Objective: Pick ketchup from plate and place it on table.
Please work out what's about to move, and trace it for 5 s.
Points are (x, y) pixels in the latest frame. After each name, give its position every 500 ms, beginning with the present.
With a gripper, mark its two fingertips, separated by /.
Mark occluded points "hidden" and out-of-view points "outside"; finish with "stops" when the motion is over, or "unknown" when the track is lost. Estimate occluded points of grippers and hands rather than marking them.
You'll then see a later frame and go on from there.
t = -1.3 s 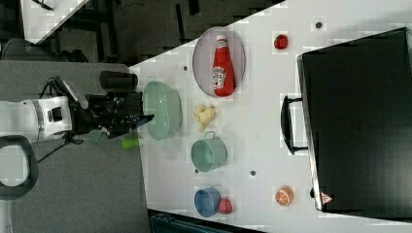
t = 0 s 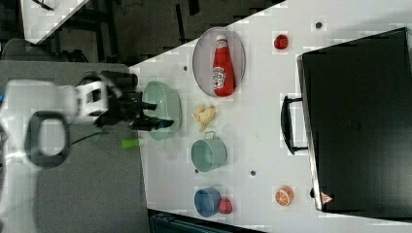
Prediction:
red ketchup bottle: (223, 69) (223, 69) (223, 69) (223, 68) (223, 68) (218, 65) (201, 62) (183, 66) (189, 92) (201, 114) (240, 126)
black robot gripper: (173, 122)/(156, 107) (198, 99)/(184, 93) (215, 81)/(204, 81) (223, 80)/(211, 80) (232, 79)/(218, 79) (233, 75)/(218, 76) (217, 73)/(201, 74) (200, 80)/(183, 80) (205, 109)/(188, 107) (217, 132)/(199, 130) (249, 143)/(232, 140)

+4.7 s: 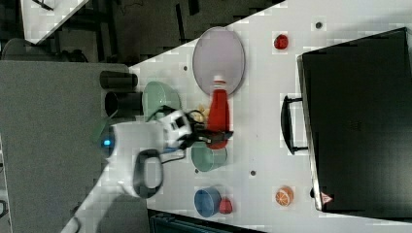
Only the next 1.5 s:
red ketchup bottle: (218, 116) (249, 131) (250, 133) (250, 135)
black robot gripper: (233, 134)/(216, 132) (249, 145)/(232, 139) (217, 132)/(197, 121) (198, 126)/(178, 111)

